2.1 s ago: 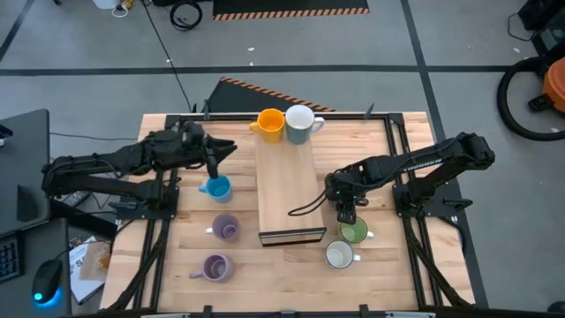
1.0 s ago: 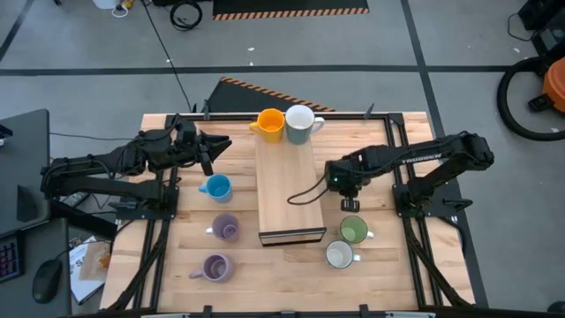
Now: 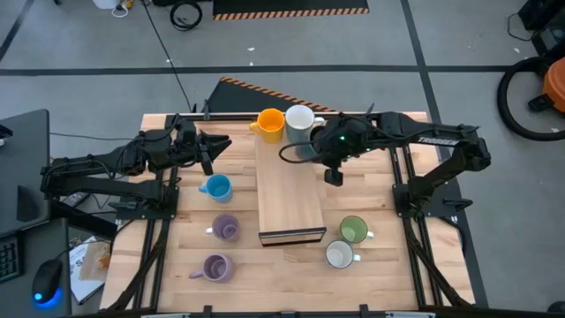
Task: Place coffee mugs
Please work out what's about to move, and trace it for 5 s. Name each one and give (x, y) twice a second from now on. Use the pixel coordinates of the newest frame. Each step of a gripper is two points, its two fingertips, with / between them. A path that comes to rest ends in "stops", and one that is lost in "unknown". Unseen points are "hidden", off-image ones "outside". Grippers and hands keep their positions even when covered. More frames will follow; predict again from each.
robot's left gripper: (230, 137)/(232, 141) (230, 137)/(232, 141) (230, 137)/(232, 141) (230, 137)/(232, 141) (230, 137)/(232, 141) (230, 140)/(232, 143) (231, 142)/(233, 145) (234, 175)/(236, 179) (225, 196)/(227, 201) (223, 194)/(224, 203) (223, 197)/(223, 205)
robot's right gripper: (313, 160)/(313, 158) (306, 169)/(306, 166) (303, 167)/(304, 163) (301, 165)/(301, 159) (301, 163)/(302, 155) (299, 163)/(300, 154) (298, 163)/(299, 154) (298, 152)/(299, 143) (302, 145)/(303, 136) stops

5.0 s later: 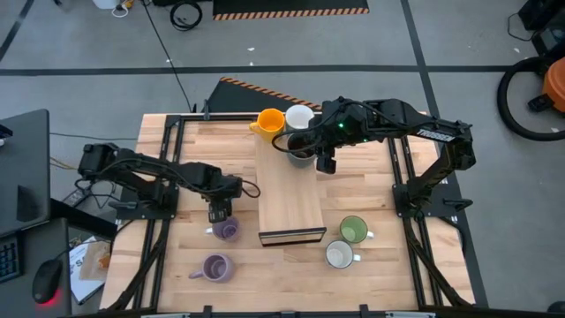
blue mug: hidden (227, 170) (244, 158) (261, 154) (267, 157) (269, 157) stops
robot's left gripper: (223, 197)/(223, 205) (227, 192)/(227, 193) (241, 164)/(241, 165) (261, 163)/(261, 164) (267, 163)/(268, 165) (271, 162)/(271, 164) (273, 163)/(274, 167) (273, 159)/(275, 168) (275, 158)/(278, 166) (277, 152)/(281, 162) (269, 175)/(268, 185)
robot's right gripper: (305, 147)/(306, 138) (306, 147)/(308, 138) (318, 137)/(320, 128) (318, 137)/(321, 128) stops

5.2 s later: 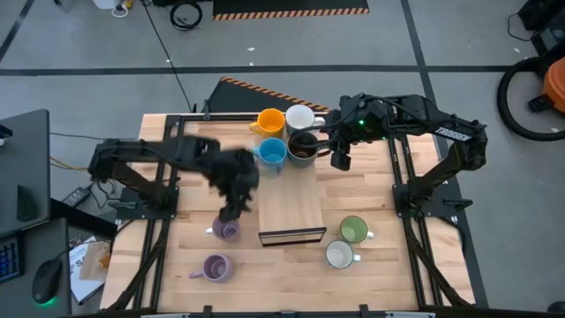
purple mug with white handle: (225, 228) (225, 228) hidden hidden (241, 190) (248, 182) (257, 180) (262, 182) (264, 181) (267, 181) (269, 181)
robot's left gripper: (252, 203)/(251, 213) (233, 237)/(232, 245) (228, 237)/(229, 245) (226, 233)/(227, 237) (232, 214)/(232, 215) (249, 190)/(249, 191) (264, 193)/(263, 194) (264, 194)/(263, 196) (266, 190)/(265, 196) (269, 188)/(268, 196) (272, 185)/(271, 195)

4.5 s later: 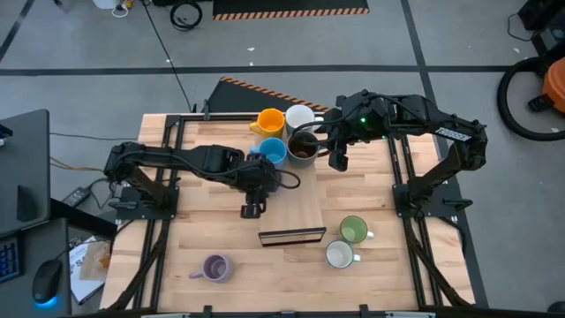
robot's left gripper: (269, 188)/(268, 196) (272, 185)/(271, 195) (269, 180)/(270, 193) (267, 175)/(268, 188) (267, 173)/(268, 186) (261, 164)/(263, 178) (254, 153)/(257, 166) stops
robot's right gripper: (314, 142)/(315, 133) (314, 142)/(315, 133) (314, 143)/(316, 134) (315, 143)/(316, 134) (315, 143)/(316, 134) (326, 151)/(327, 142) (339, 196)/(338, 187) (359, 235)/(357, 227) (358, 243)/(357, 234) (360, 249)/(359, 240) (357, 236)/(357, 233)

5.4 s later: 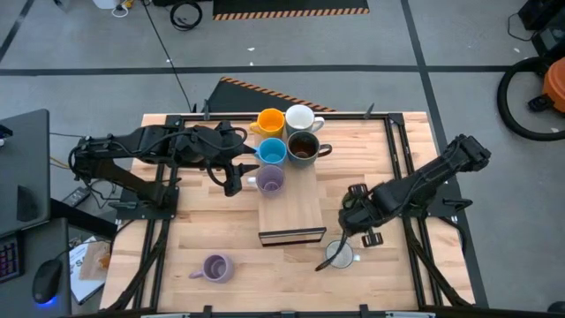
green mug: (355, 208) (325, 183) (307, 178) stops
robot's right gripper: (357, 220)/(357, 219) (329, 192)/(328, 190) (310, 194)/(310, 193) (307, 193)/(306, 189) (307, 197)/(306, 190) (298, 190)/(297, 179) (291, 163)/(294, 152) (307, 118)/(314, 115) (320, 101)/(328, 100) (319, 103)/(327, 101) (313, 122)/(319, 116)

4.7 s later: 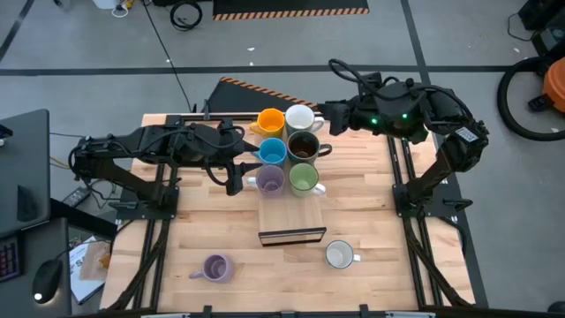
robot's right gripper: (318, 105)/(325, 103) (313, 136)/(316, 127) (327, 166)/(328, 155) (333, 210)/(335, 199) (341, 249)/(343, 237) (342, 265)/(342, 254) (342, 271)/(341, 260) (342, 271)/(342, 260) (344, 266)/(344, 264) (365, 242)/(364, 240) (346, 217)/(346, 216)

